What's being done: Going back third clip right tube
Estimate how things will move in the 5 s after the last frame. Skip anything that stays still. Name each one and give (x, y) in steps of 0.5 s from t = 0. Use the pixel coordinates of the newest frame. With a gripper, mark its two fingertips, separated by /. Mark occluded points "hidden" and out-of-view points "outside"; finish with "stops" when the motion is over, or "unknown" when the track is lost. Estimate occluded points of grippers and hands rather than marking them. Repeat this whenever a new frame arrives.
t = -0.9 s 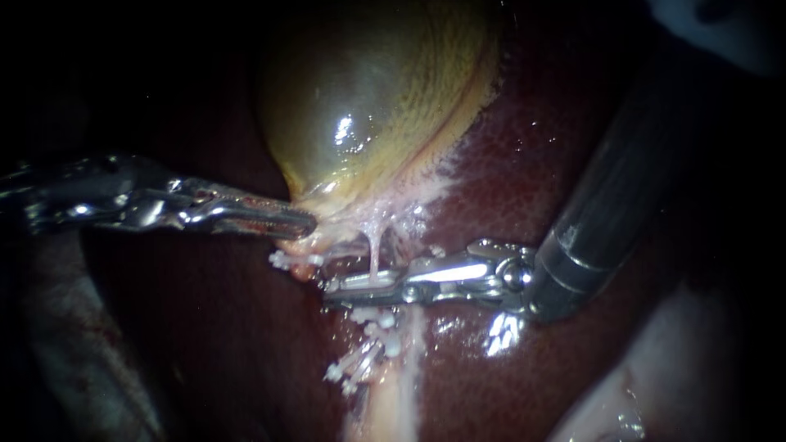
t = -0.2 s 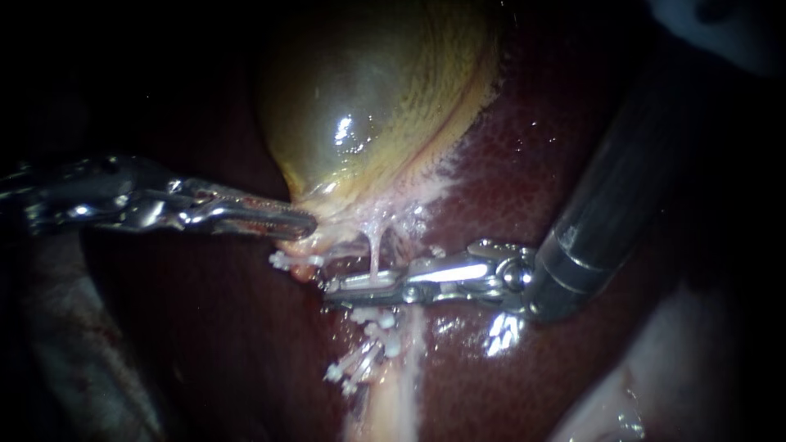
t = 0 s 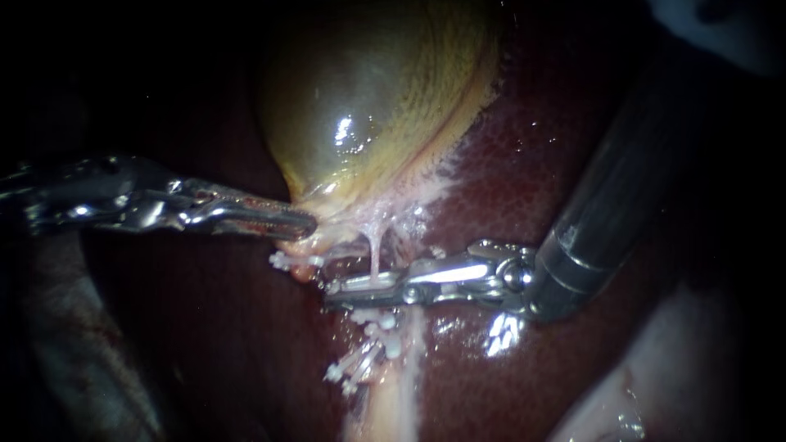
white surgical clip: (362, 284) (372, 286) (376, 280) (378, 276) (383, 274) (382, 278) (376, 281) (375, 279) (377, 276) (367, 281) (367, 287)
right gripper: (328, 285)/(324, 301) (341, 282)/(336, 316) (346, 273)/(343, 317) (350, 269)/(347, 319) (356, 266)/(355, 317) (355, 269)/(352, 321) (347, 273)/(345, 324) (346, 272)/(341, 317) (352, 269)/(347, 310) (341, 274)/(335, 315) (340, 281)/(332, 324)

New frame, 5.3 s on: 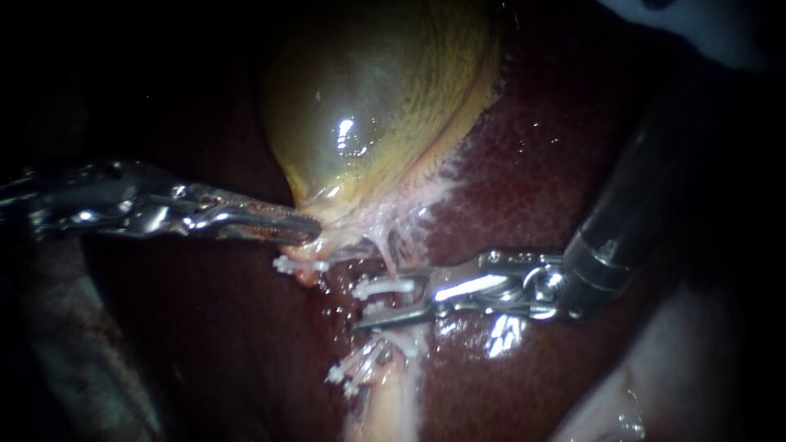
white surgical clip: (383, 287) (383, 285) (382, 282) (385, 280) (388, 279) (371, 271) (371, 271) (372, 271) (373, 271) (388, 271) (407, 276)
yellow-green gallbladder: (373, 106) (373, 106) (373, 106) (372, 106) (370, 106) (368, 104) (369, 104) (370, 104) (372, 104) (382, 105) (392, 110)
left gripper: (322, 225)/(317, 237) (321, 224)/(316, 236) (321, 224)/(316, 236) (318, 223)/(313, 236) (314, 223)/(309, 236) (313, 222)/(308, 235) (314, 222)/(309, 234) (315, 221)/(310, 234) (317, 220)/(313, 232) (344, 225)/(339, 239) (370, 239)/(364, 252)
right gripper: (357, 280)/(351, 328) (356, 277)/(351, 324) (355, 273)/(350, 321) (362, 272)/(358, 319) (371, 271)/(368, 317) (384, 260)/(378, 309) (423, 244)/(418, 295) (461, 227)/(458, 280) (488, 214)/(486, 269) (478, 215)/(474, 271) (464, 219)/(462, 273)

